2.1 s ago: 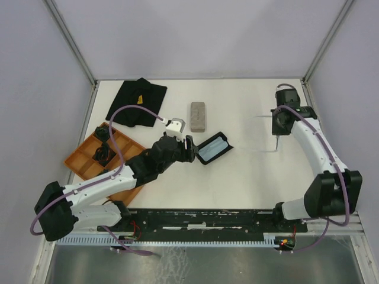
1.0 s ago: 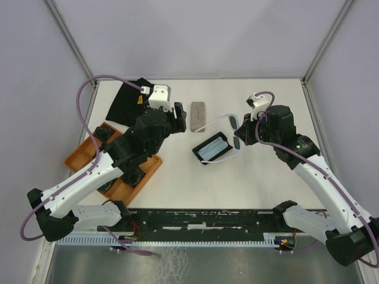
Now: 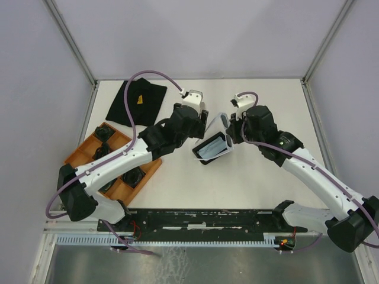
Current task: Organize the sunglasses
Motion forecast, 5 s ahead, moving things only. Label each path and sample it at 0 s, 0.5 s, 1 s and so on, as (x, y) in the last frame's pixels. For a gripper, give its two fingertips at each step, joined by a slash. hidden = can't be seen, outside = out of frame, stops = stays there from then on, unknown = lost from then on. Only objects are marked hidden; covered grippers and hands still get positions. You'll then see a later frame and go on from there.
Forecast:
white-framed sunglasses: (220, 135) (217, 134) (220, 133) (230, 124) (240, 115) (241, 116) (233, 121) (230, 126) (235, 126) (231, 127) (230, 128)
robot's left gripper: (188, 120)/(203, 125) (197, 123)/(212, 129) (200, 122)/(215, 127) (187, 121)/(203, 125) (195, 130)/(209, 136) (202, 121)/(216, 126) (210, 117)/(224, 122) (214, 118)/(228, 124) (206, 118)/(221, 123) (208, 122)/(221, 127) (211, 119)/(225, 125)
robot's right gripper: (227, 130)/(227, 130) (221, 129)/(221, 129) (223, 129)/(223, 129) (256, 107)/(256, 107) (252, 105)/(252, 105) (243, 115)/(243, 115) (233, 121)/(233, 121) (229, 125)/(229, 125) (237, 125)/(237, 125) (233, 126)/(233, 126) (231, 128)/(231, 128)

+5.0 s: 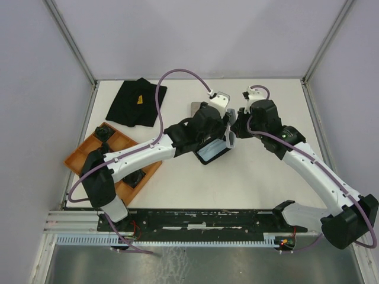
white-framed sunglasses: (230, 128) (243, 136) (244, 144) (244, 146) (244, 146) (242, 147) (240, 147) (237, 146) (228, 145) (217, 144) (214, 146)
black glasses case: (213, 148) (213, 148) (213, 148) (213, 148) (211, 147) (209, 146) (208, 149) (207, 151) stops
robot's left gripper: (211, 119)/(224, 125) (194, 128)/(208, 134) (199, 137)/(211, 143) (202, 139)/(210, 144) (205, 141)/(209, 144) (199, 141)/(202, 143) (192, 145)/(195, 146) (195, 149)/(202, 149) (191, 148)/(200, 149) (187, 148)/(193, 148) (190, 156)/(195, 156)
robot's right gripper: (232, 128)/(232, 128) (244, 140)/(244, 140) (246, 145)/(246, 145) (246, 146)/(246, 146) (246, 146)/(246, 146) (244, 148)/(244, 148) (243, 147)/(243, 147) (240, 147)/(240, 147) (228, 144)/(228, 144) (215, 144)/(215, 144) (215, 146)/(215, 146)

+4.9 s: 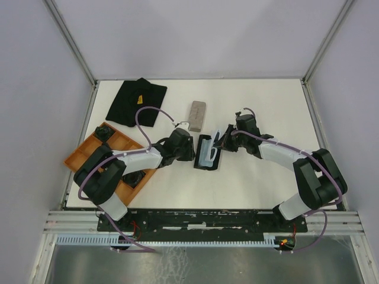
white-framed sunglasses: (214, 146) (212, 148) (211, 150) (210, 151) stops
robot's right gripper: (215, 146)/(215, 146) (214, 148)/(214, 148) (212, 151)/(212, 151) (211, 152)/(211, 152) (209, 152)/(209, 152) (207, 153)/(207, 153) (205, 151)/(206, 151) (207, 150)/(209, 151) (214, 147)/(216, 148) (233, 143)/(235, 143) (224, 156)/(225, 156)

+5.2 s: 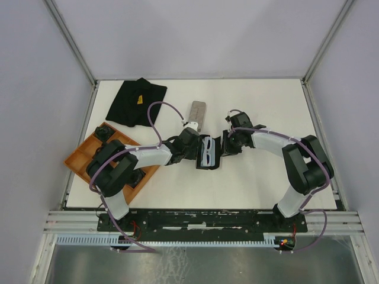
robot's left gripper: (191, 153)/(197, 154) (191, 153)/(197, 154) (192, 153)/(198, 154) (192, 153)/(198, 154) (185, 153)/(191, 154) (183, 149)/(190, 150) (183, 149)/(190, 149) (184, 149)/(190, 150) (185, 149)/(191, 150) (186, 150)/(192, 151) (189, 155)/(195, 156)
robot's right gripper: (220, 155)/(222, 155) (215, 153)/(219, 154) (210, 151)/(215, 151) (206, 151)/(211, 152) (205, 151)/(211, 151) (205, 151)/(212, 150) (205, 148)/(212, 147) (204, 151)/(212, 151) (203, 152)/(210, 150) (204, 150)/(213, 148) (209, 149)/(220, 147)

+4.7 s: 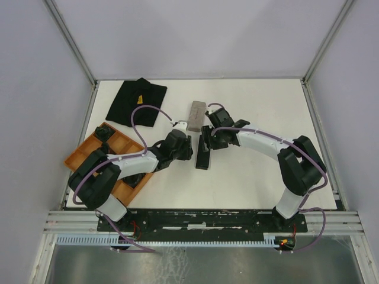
black glasses case: (203, 151) (205, 151) (209, 151) (210, 151) (210, 151) (210, 151) (211, 150) (211, 150) (211, 150) (211, 150) (220, 149)
robot's left gripper: (186, 151)/(192, 152) (193, 155)/(198, 156) (189, 156)/(194, 157) (168, 146)/(175, 146) (166, 148)/(173, 147) stops
robot's right gripper: (204, 150)/(214, 148) (213, 147)/(225, 146) (209, 150)/(224, 148) (198, 150)/(215, 144) (202, 154)/(216, 147) (203, 155)/(215, 148) (206, 152)/(213, 148) (204, 153)/(218, 144) (203, 153)/(218, 144) (206, 153)/(217, 146) (213, 152)/(223, 146)

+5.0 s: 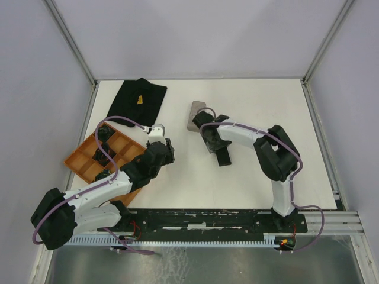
black glasses case: (221, 149) (224, 123) (225, 120) stops
robot's left gripper: (166, 149)/(173, 149) (167, 149)/(174, 149) (168, 149)/(175, 149) (167, 149)/(174, 149) (168, 148)/(175, 148) (168, 147)/(175, 147) (168, 147)/(175, 147) (168, 147)/(176, 147) (169, 145)/(176, 145) (169, 143)/(177, 142) (153, 134)/(171, 133)
robot's right gripper: (217, 150)/(227, 145) (221, 124)/(231, 121) (221, 120)/(231, 117) (218, 121)/(233, 117) (217, 115)/(233, 111) (225, 109)/(242, 108) (223, 116)/(237, 117) (224, 118)/(235, 118) (222, 117)/(235, 117) (225, 108)/(240, 108) (239, 115)/(256, 114)

